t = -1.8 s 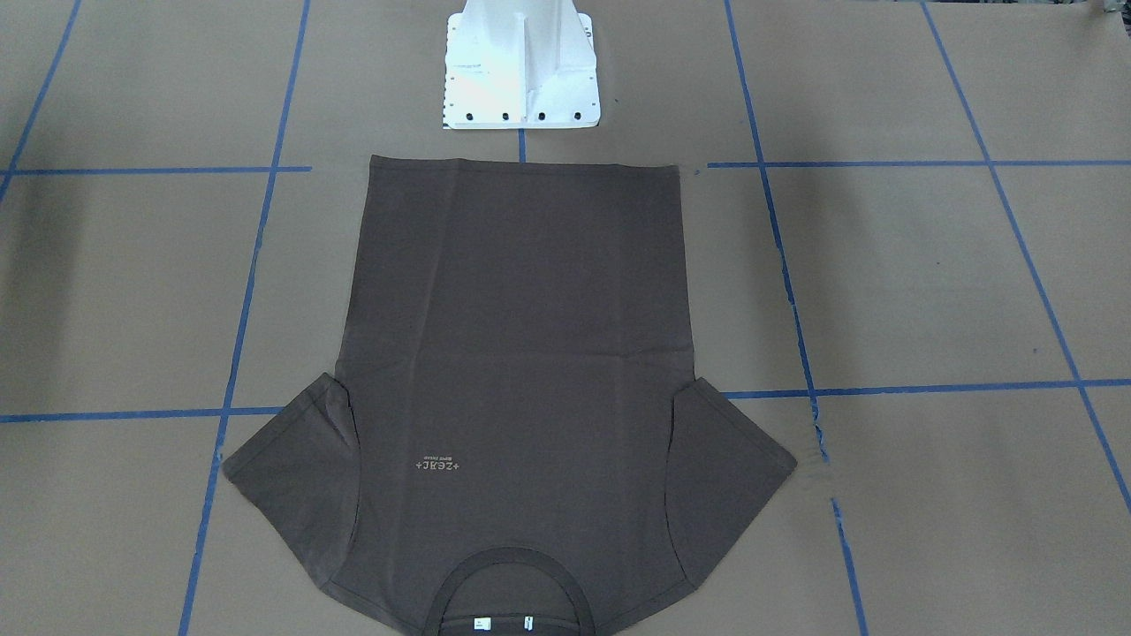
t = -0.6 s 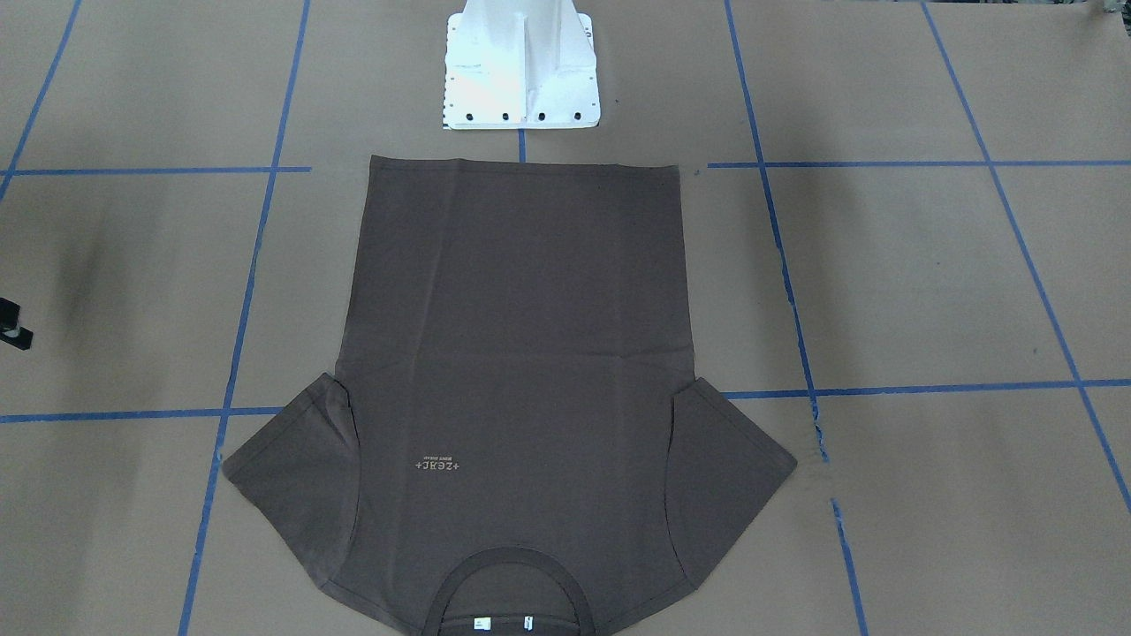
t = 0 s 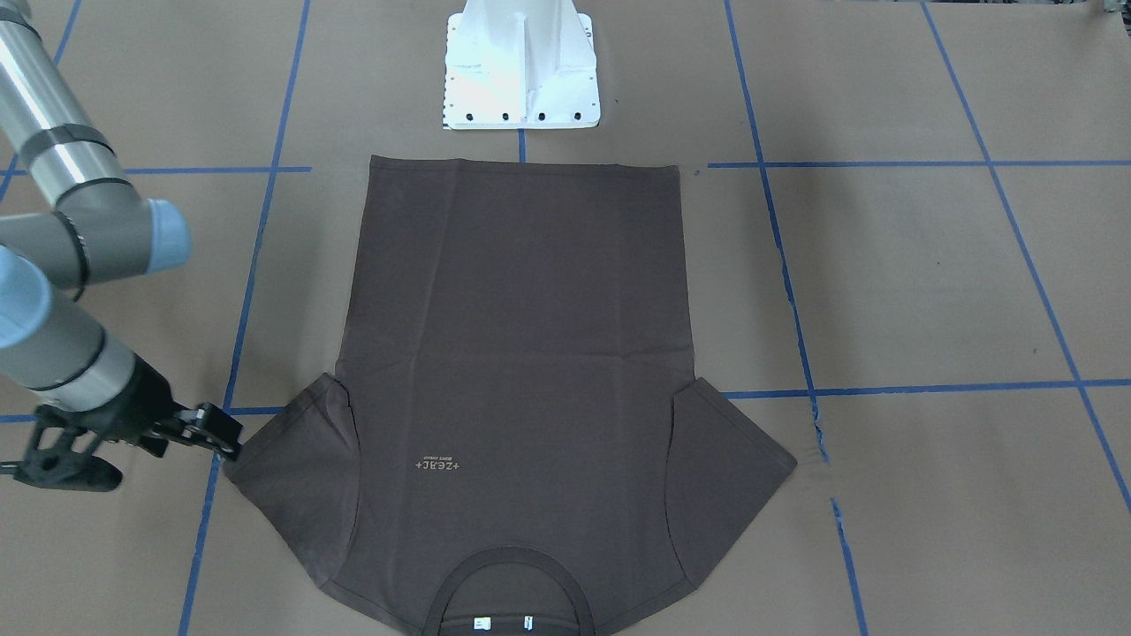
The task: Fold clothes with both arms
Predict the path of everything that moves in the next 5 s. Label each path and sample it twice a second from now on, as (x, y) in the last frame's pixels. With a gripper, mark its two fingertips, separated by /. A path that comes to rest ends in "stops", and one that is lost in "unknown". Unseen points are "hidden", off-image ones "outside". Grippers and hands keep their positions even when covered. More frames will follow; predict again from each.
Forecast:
robot's left gripper: outside outside outside outside outside outside outside outside outside outside/(1078, 260) (994, 366)/(930, 358)
robot's right gripper: (228, 450)/(161, 448) (269, 493)/(215, 477) (253, 491)/(207, 475) (258, 479)/(215, 464) (254, 475)/(220, 463) (244, 470)/(242, 469) (298, 468)/(297, 467) (378, 482)/(377, 482) (419, 489)/(397, 483) (453, 451)/(388, 440) (373, 430)/(310, 418)

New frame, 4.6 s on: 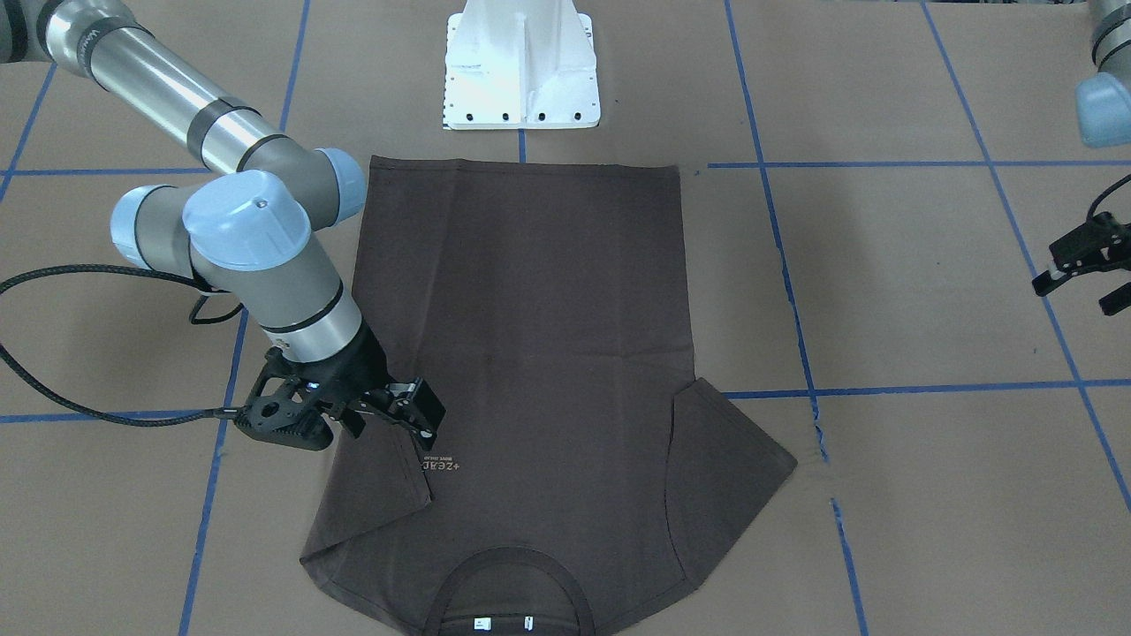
robot's left gripper: (1102, 308)/(1039, 289) (962, 385)/(898, 380) (875, 448)/(813, 451) (819, 459)/(767, 464) (804, 462)/(773, 466) (788, 466)/(787, 466) (779, 467)/(779, 467) (806, 459)/(774, 461) stops
robot's right gripper: (433, 445)/(367, 434) (355, 425)/(293, 412) (323, 419)/(263, 405) stops

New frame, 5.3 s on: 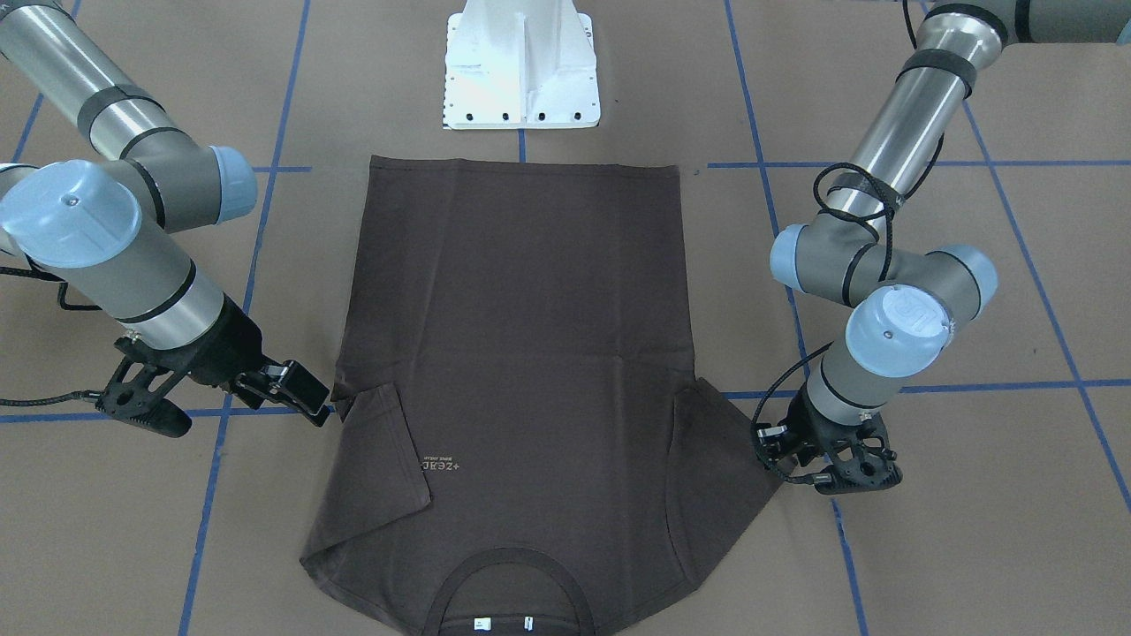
robot's left gripper: (799, 462)/(766, 465) (794, 464)/(769, 466) (763, 470)/(761, 470) (693, 460)/(691, 461) (646, 466)/(645, 466) (644, 474)/(641, 475) (658, 402)/(614, 403) (673, 344)/(632, 341) (685, 354)/(643, 352) stops
robot's right gripper: (322, 420)/(263, 405) (320, 420)/(261, 405) (317, 420)/(259, 405) (316, 420)/(258, 405) (314, 421)/(256, 405) (315, 421)/(257, 405) (374, 354)/(322, 340) (413, 213)/(371, 196) (400, 175)/(366, 151) (387, 164)/(360, 140) (384, 161)/(366, 145)

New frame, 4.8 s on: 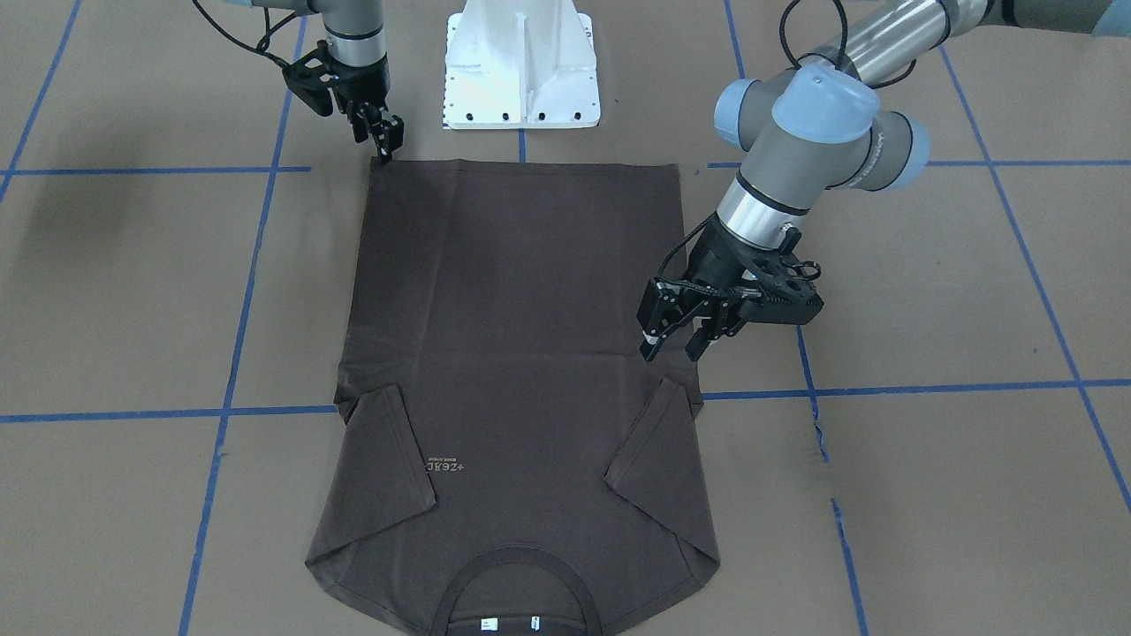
robot's left gripper: (688, 360)/(646, 359) (689, 360)/(647, 359) (690, 361)/(648, 361) (693, 362)/(650, 361) (695, 361)/(651, 361) (695, 361)/(651, 361) (695, 361)/(651, 361) (668, 314)/(627, 313) (657, 212)/(617, 218) (673, 179)/(637, 191) (685, 171)/(653, 184)
robot's right gripper: (387, 163)/(362, 142) (381, 158)/(371, 150) (375, 156)/(375, 156) (379, 159)/(372, 153) (388, 164)/(364, 144) (383, 169)/(362, 151) (375, 161)/(375, 161) (391, 157)/(391, 157) stops

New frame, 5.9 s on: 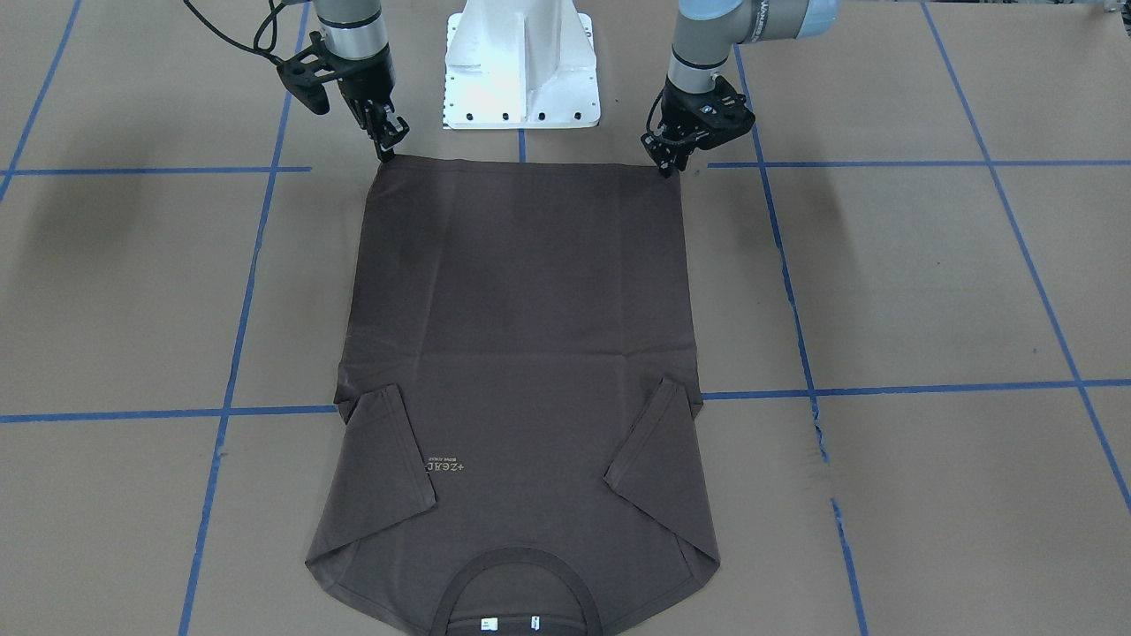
dark brown T-shirt: (518, 399) (520, 395) (523, 382) (529, 360) (533, 386) (538, 412) (539, 421) stops
robot's left gripper: (677, 172)/(663, 179) (667, 170)/(666, 170) (645, 116)/(645, 116) (644, 84)/(644, 84) (679, 204)/(678, 205) (734, 345)/(733, 345) (743, 434)/(742, 434) (738, 445)/(737, 446) (750, 435)/(734, 441) (737, 413)/(720, 417) (734, 412)/(717, 416)
robot's right gripper: (387, 161)/(387, 161) (383, 161)/(383, 161) (378, 127)/(378, 127) (371, 117)/(371, 117) (381, 224)/(381, 224) (355, 404)/(355, 404) (336, 482)/(336, 482) (353, 503)/(353, 503) (371, 485)/(356, 475) (365, 374)/(341, 356) (364, 327)/(339, 307)

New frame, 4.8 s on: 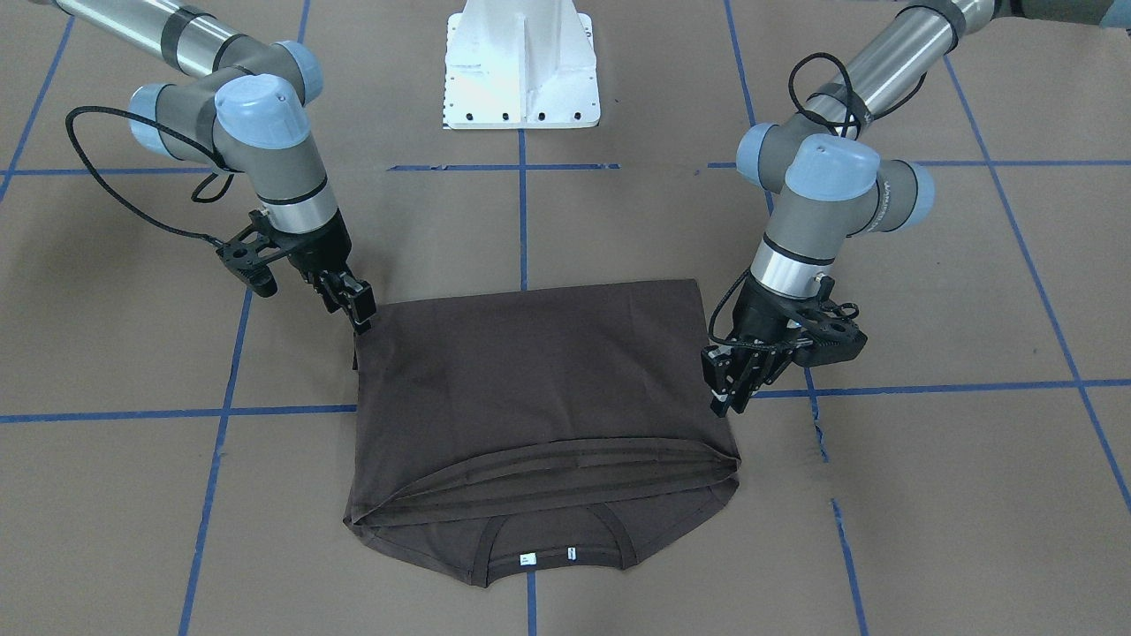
dark brown T-shirt: (539, 422) (539, 422) (539, 422) (535, 414) (529, 403) (507, 361) (467, 287) (459, 274) stops
robot's left gripper: (734, 412)/(717, 416) (737, 414)/(720, 418) (739, 415)/(722, 419) (740, 415)/(722, 419) (734, 413)/(715, 417) (706, 388)/(682, 390) (663, 304)/(638, 303) (670, 223)/(638, 227) (652, 218)/(621, 226) (650, 238)/(619, 248) (656, 235)/(626, 247)
robot's right gripper: (362, 335)/(337, 315) (369, 328)/(343, 308) (374, 334)/(349, 315) (372, 324)/(368, 322) (376, 249)/(375, 248) (378, 111)/(377, 111) (378, 98)/(344, 81) (365, 130)/(311, 107) (357, 166)/(299, 144) (356, 180)/(298, 156) (356, 186)/(299, 162)

